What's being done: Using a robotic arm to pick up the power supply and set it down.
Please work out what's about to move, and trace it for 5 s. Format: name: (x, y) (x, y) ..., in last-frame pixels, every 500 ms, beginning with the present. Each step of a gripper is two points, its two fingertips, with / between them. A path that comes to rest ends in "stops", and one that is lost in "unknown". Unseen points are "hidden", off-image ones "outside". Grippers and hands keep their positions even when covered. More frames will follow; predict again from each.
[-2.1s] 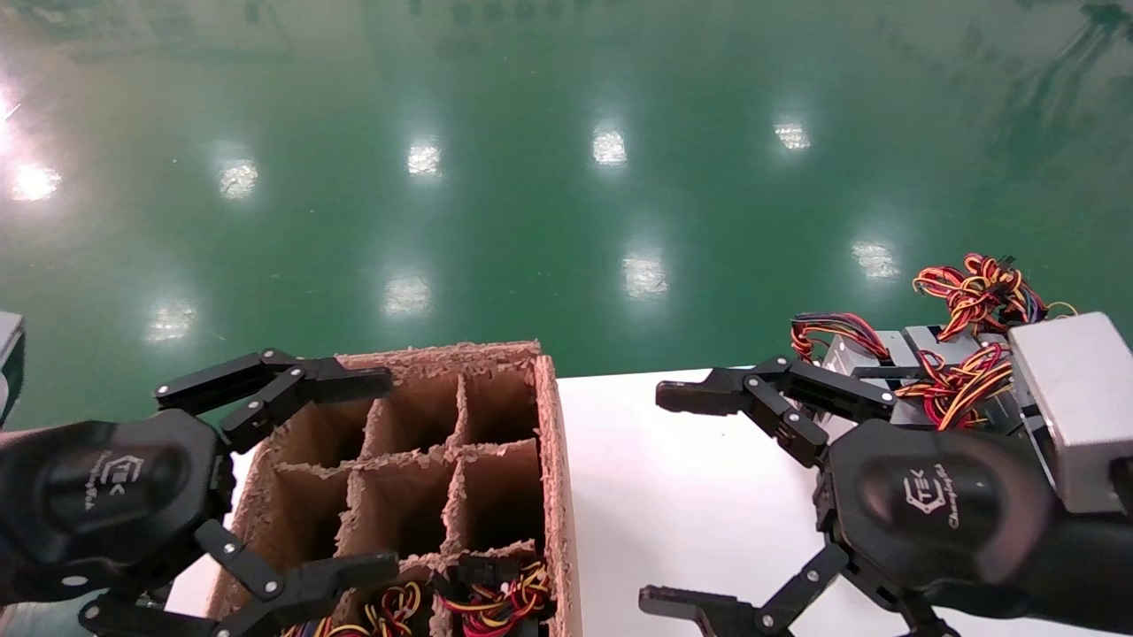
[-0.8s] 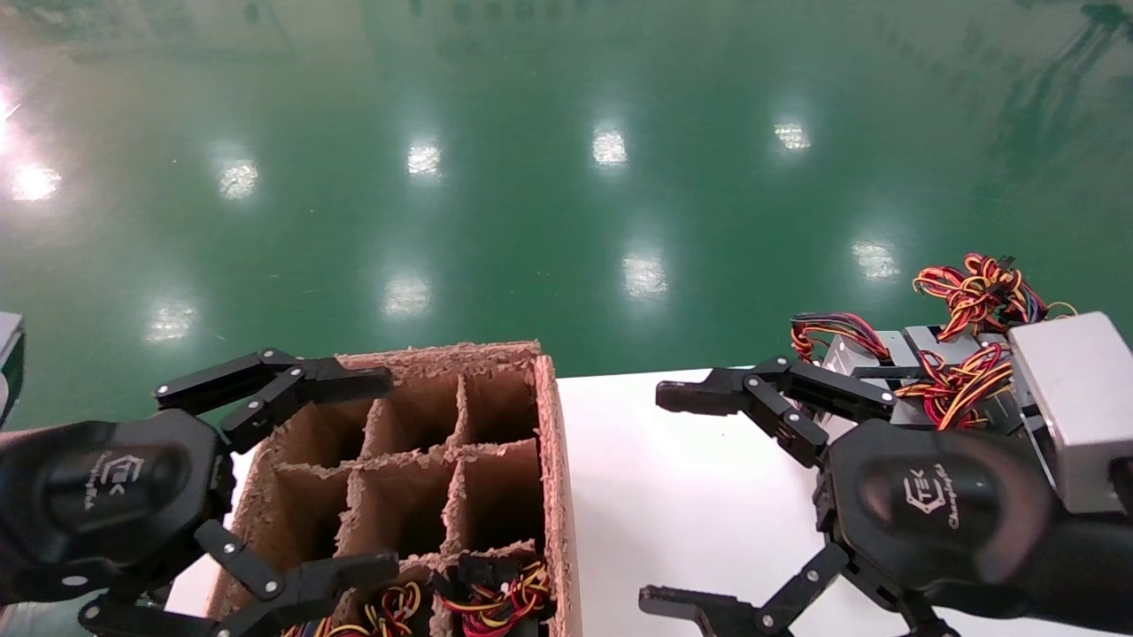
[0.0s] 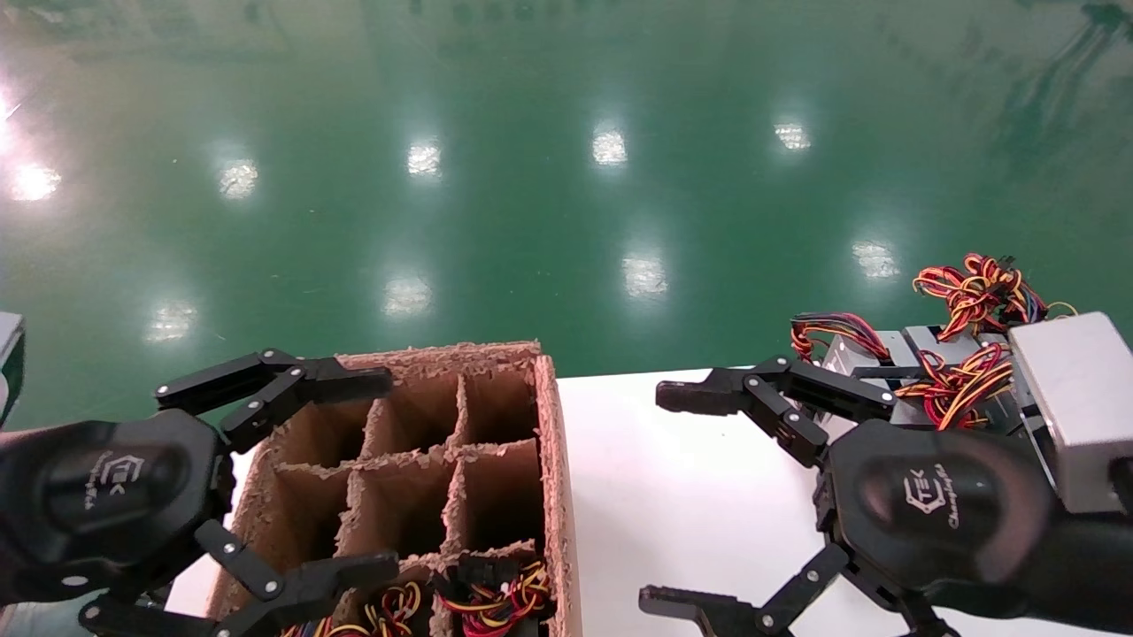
left gripper: (390, 380)/(397, 566) (393, 382)/(400, 563) (405, 396)/(416, 536) (423, 426)/(427, 496) (425, 441)/(427, 478) (425, 451)/(427, 467) stops
right gripper: (659, 395)/(641, 600) (659, 395)/(641, 600) (561, 456)/(557, 632) (415, 531)/(426, 635) (366, 562)/(378, 635) (339, 576)/(351, 635) (335, 579)/(346, 635) (331, 602)/(342, 635) (331, 626)/(339, 635) (332, 620)/(335, 631) (331, 582)/(330, 617)

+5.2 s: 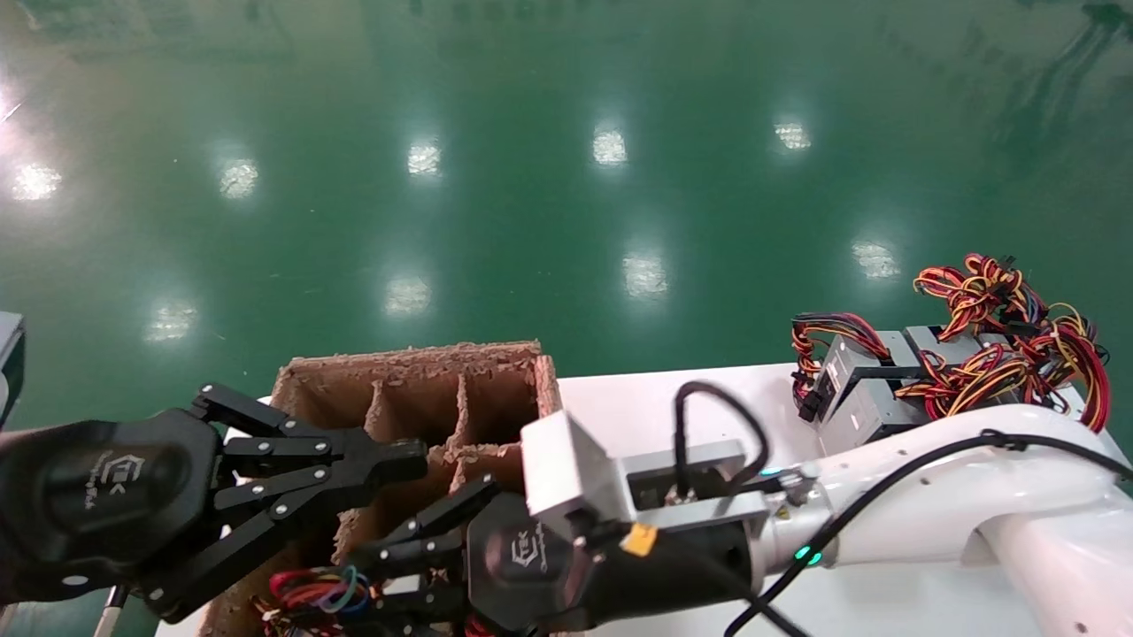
grey power supply with coloured cables: (363, 612) (419, 545) (474, 478) (571, 407) (778, 326) (761, 307) (738, 334) (755, 342) (772, 351) (783, 350) (784, 354)
right gripper: (331, 570)/(328, 612) (406, 428)/(396, 466) (480, 287)/(465, 319) (595, 161)/(576, 187) (817, 108)/(800, 123) (805, 130)/(791, 142) (780, 185)/(766, 197) (802, 208)/(788, 219) (825, 231)/(811, 241) (848, 239)/(834, 248) (856, 253)/(842, 262)

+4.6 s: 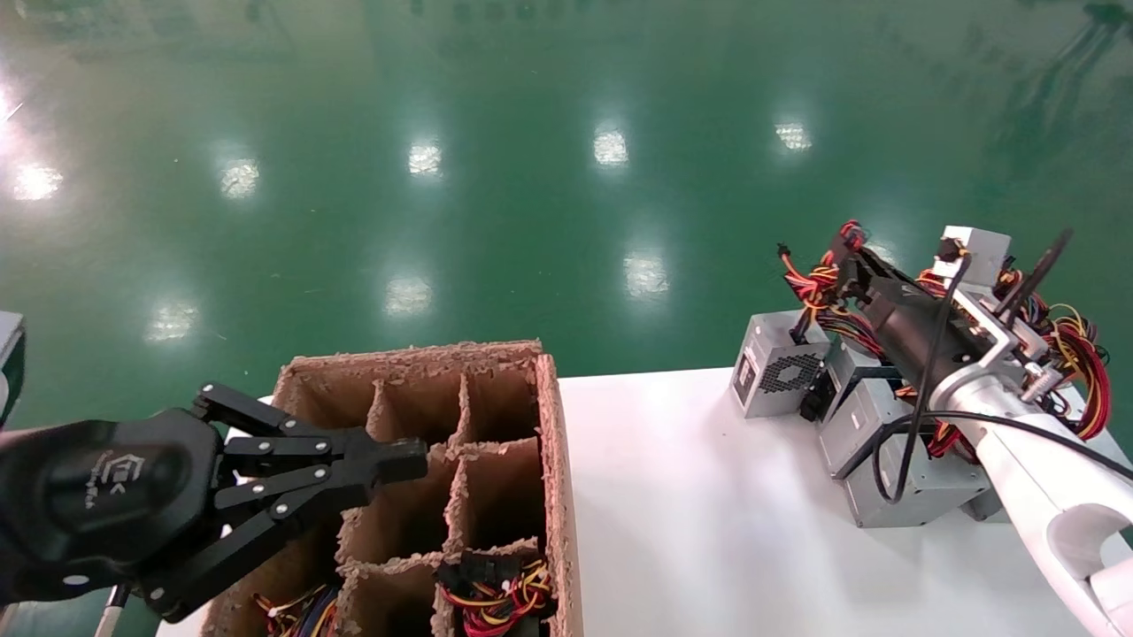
left gripper: (425, 451)/(427, 467) (425, 451)/(427, 467) (425, 451)/(427, 467) (425, 451)/(427, 467) (425, 451)/(427, 467) (425, 449)/(427, 470) (423, 437)/(427, 483) (422, 426)/(427, 496) (415, 413)/(421, 514) (404, 399)/(411, 536) (394, 386)/(401, 557)
right gripper: (853, 239)/(839, 248) (857, 257)/(843, 265) (855, 257)/(839, 265) (889, 260)/(835, 249) (898, 223)/(825, 209) (858, 178)/(777, 174) (799, 175)/(722, 206) (740, 171)/(668, 237) (705, 216)/(645, 322) (685, 294)/(644, 442) (665, 371)/(643, 562)

